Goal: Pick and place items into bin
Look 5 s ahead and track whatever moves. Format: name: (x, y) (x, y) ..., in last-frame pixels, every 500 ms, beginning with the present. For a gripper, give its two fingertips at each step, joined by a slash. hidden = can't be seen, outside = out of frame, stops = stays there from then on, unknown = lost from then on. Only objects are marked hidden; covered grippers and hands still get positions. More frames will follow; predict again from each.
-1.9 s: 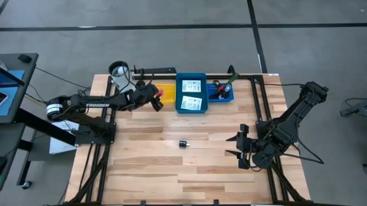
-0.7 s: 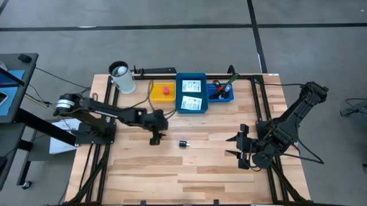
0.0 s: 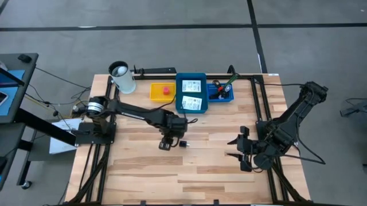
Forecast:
robot's left gripper: (174, 134)/(172, 141) (177, 138)/(175, 145) (183, 137)/(181, 144) (184, 138)/(182, 145) (185, 137)/(183, 146) (184, 140)/(181, 149) (186, 140)/(183, 148) (186, 139)/(184, 148) (186, 141)/(184, 149) (184, 142)/(182, 150) (183, 143)/(182, 148)

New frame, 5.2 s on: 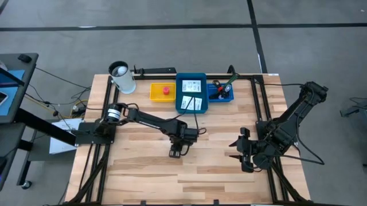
robot's left gripper: (180, 143)/(179, 148) (175, 119)/(174, 124) (165, 91)/(166, 96) (159, 87)/(161, 92) (160, 86)/(163, 91) (162, 91)/(164, 98) (154, 113)/(153, 120) (153, 119)/(152, 126) (152, 123)/(152, 129) (148, 124)/(148, 130) (147, 120)/(147, 126)
robot's right gripper: (229, 155)/(229, 147) (229, 155)/(229, 147) (229, 155)/(229, 147) (230, 156)/(230, 147) (230, 155)/(230, 146) (236, 132)/(238, 123) (244, 152)/(239, 143) (239, 149)/(234, 141) (237, 146)/(233, 139) stops

